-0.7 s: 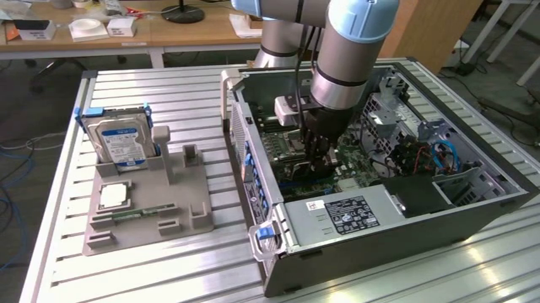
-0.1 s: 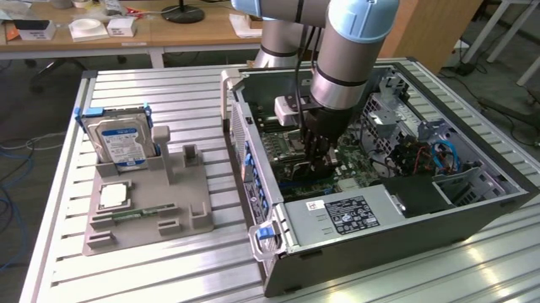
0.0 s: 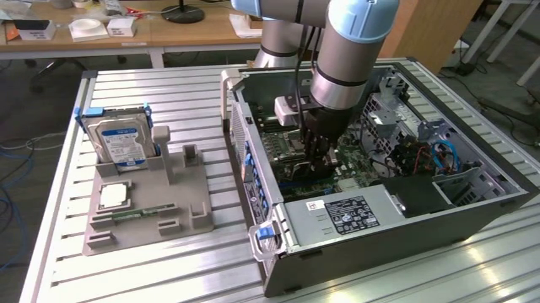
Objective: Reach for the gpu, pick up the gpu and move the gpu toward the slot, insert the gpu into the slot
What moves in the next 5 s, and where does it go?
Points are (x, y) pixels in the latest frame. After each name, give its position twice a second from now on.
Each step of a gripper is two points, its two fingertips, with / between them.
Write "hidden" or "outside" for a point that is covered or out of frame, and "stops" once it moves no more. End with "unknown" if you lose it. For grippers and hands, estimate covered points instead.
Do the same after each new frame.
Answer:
gripper: (308, 168)/(311, 174) (307, 169)/(310, 176) (307, 170)/(310, 176) (307, 170)/(310, 176) (307, 170)/(310, 176) (307, 170)/(310, 176) (306, 168)/(311, 178) (306, 166)/(311, 178) (307, 164)/(312, 175) (309, 160)/(314, 172) (310, 156)/(316, 168)

